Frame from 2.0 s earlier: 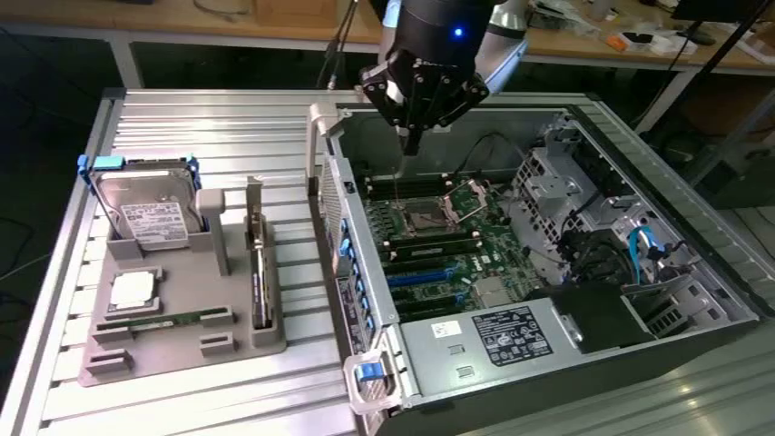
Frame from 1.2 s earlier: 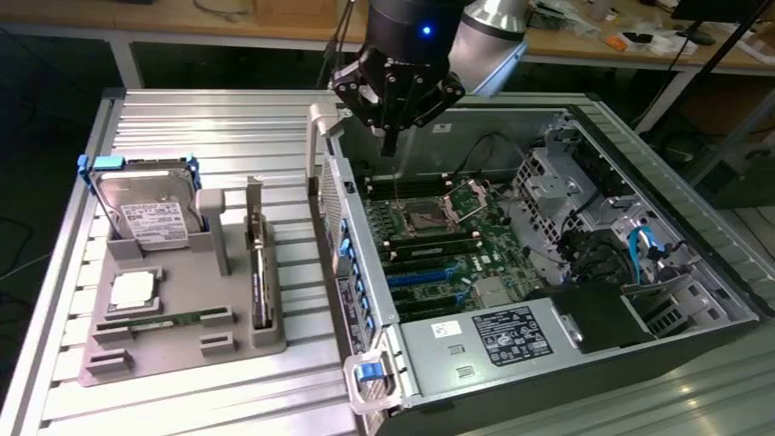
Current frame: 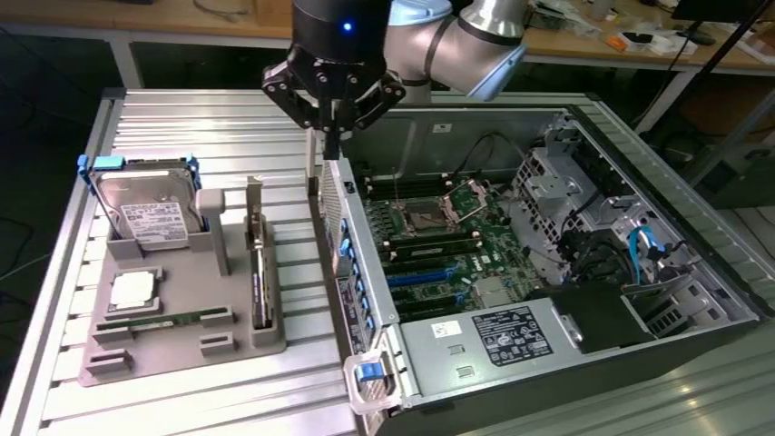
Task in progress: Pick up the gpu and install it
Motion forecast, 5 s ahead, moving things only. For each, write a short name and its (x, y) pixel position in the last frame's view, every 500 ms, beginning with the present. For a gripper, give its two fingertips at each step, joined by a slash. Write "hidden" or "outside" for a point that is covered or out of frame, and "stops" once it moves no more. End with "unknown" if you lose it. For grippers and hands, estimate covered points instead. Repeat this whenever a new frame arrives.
gripper: (329, 154)/(328, 154) (309, 155)/(308, 155) (289, 156)/(288, 156) (268, 158)/(267, 158) (248, 159)/(248, 159) (236, 160)/(235, 160) (235, 160)/(234, 160) (235, 160)/(234, 160) (247, 162)/(222, 163) (258, 173)/(212, 174) (266, 181)/(206, 183)

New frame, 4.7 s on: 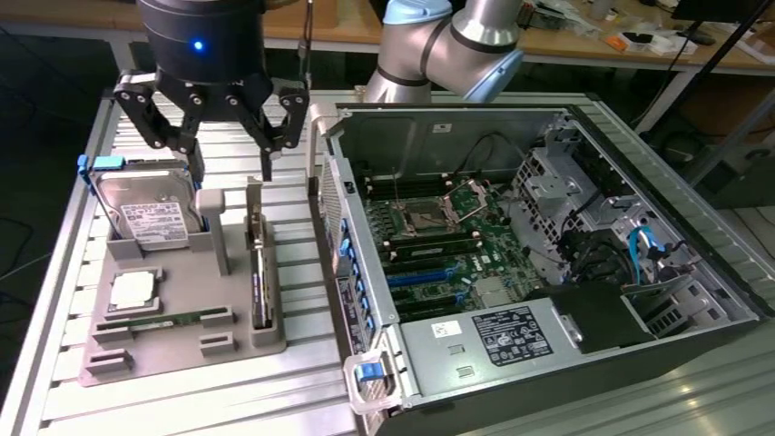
gripper: (263, 176)/(208, 177) (267, 187)/(206, 189) (266, 195)/(207, 197) (258, 208)/(215, 209) (259, 216)/(216, 217) (261, 219)/(219, 222) (267, 225)/(226, 228) (271, 232)/(231, 236) (275, 240)/(236, 243) (277, 246)/(238, 249) (278, 250)/(239, 254)

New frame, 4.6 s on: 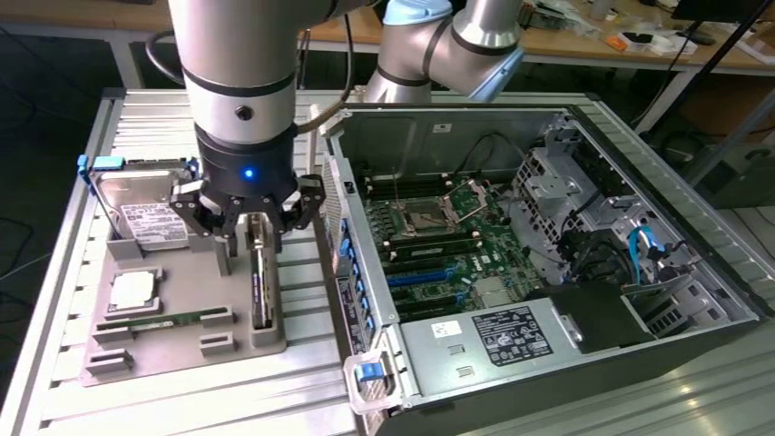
gripper: (277, 247)/(239, 250) (278, 251)/(239, 255) (278, 256)/(240, 260) (277, 261)/(240, 265) (277, 265)/(240, 269) (277, 269)/(241, 273) (277, 270)/(242, 274) (270, 270)/(249, 273) (267, 270)/(252, 272) (267, 267)/(252, 268) (267, 263)/(252, 265)

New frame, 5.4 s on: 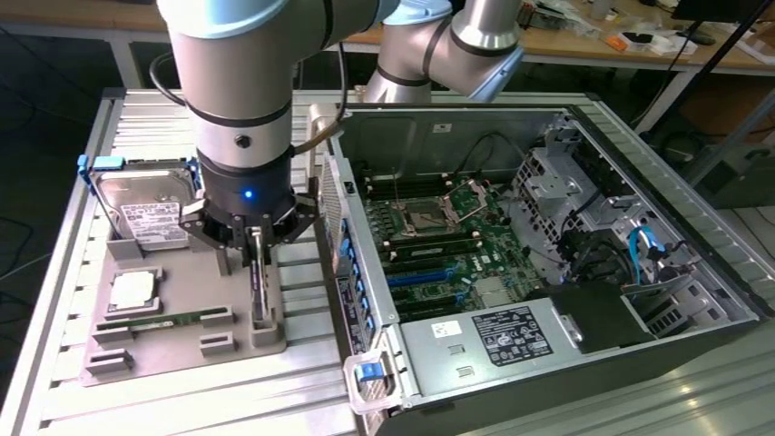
graphics card: (258, 264) (257, 260) (256, 256) (256, 249) (255, 238) (254, 227) (253, 218) (252, 205) (253, 194) (256, 186) (259, 178)
gripper: (267, 258)/(252, 260) (267, 253)/(251, 255) (266, 247)/(251, 249) (266, 238)/(250, 240) (266, 229)/(249, 230) (265, 218)/(247, 219) (264, 208)/(246, 210) (263, 198)/(244, 200) (263, 186)/(243, 187) (263, 173)/(243, 174) (264, 161)/(243, 163)

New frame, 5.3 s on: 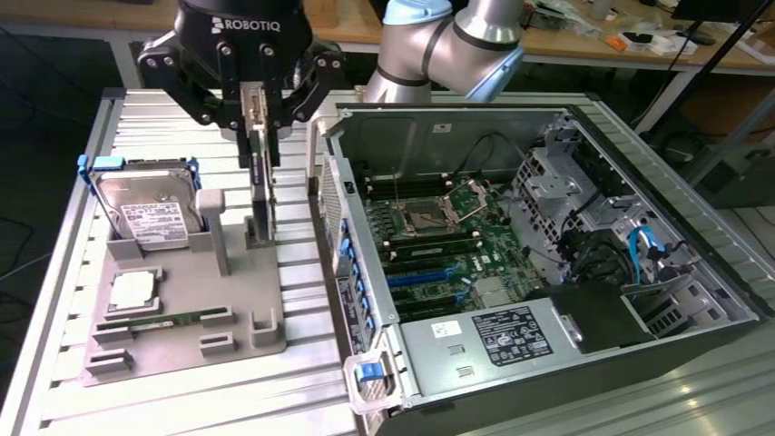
graphics card: (260, 173) (278, 171) (295, 171) (311, 171) (327, 170) (341, 167) (352, 163) (361, 161) (371, 161) (388, 161) (407, 161)
gripper: (269, 160)/(248, 162) (290, 161)/(270, 162) (304, 161)/(283, 162) (317, 161)/(297, 163) (332, 161)/(312, 162) (346, 159)/(326, 160) (358, 154)/(339, 155) (364, 152)/(346, 153) (373, 151)/(355, 152) (391, 149)/(373, 150) (406, 148)/(389, 149)

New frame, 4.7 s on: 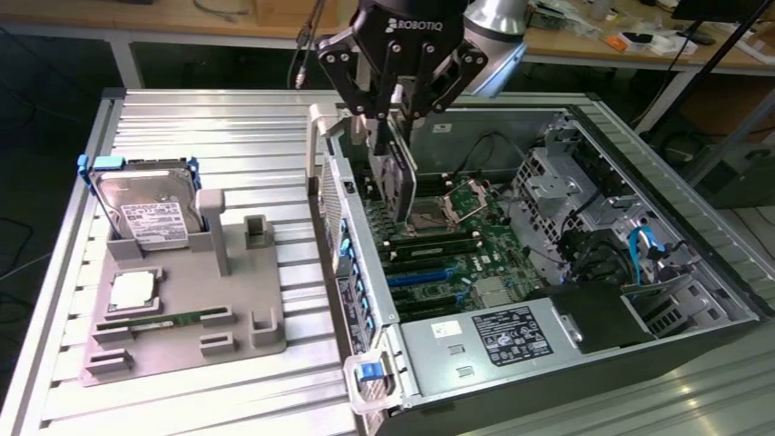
graphics card: (395, 161) (415, 161) (435, 160) (456, 160) (476, 160) (487, 155) (498, 151) (502, 147) (501, 144) stops
gripper: (398, 148)/(380, 149) (414, 147)/(397, 148) (436, 147)/(419, 148) (460, 146)/(444, 147) (481, 147)/(466, 148) (500, 145)/(485, 146) (507, 137)/(492, 138) (507, 130)/(493, 130) stops

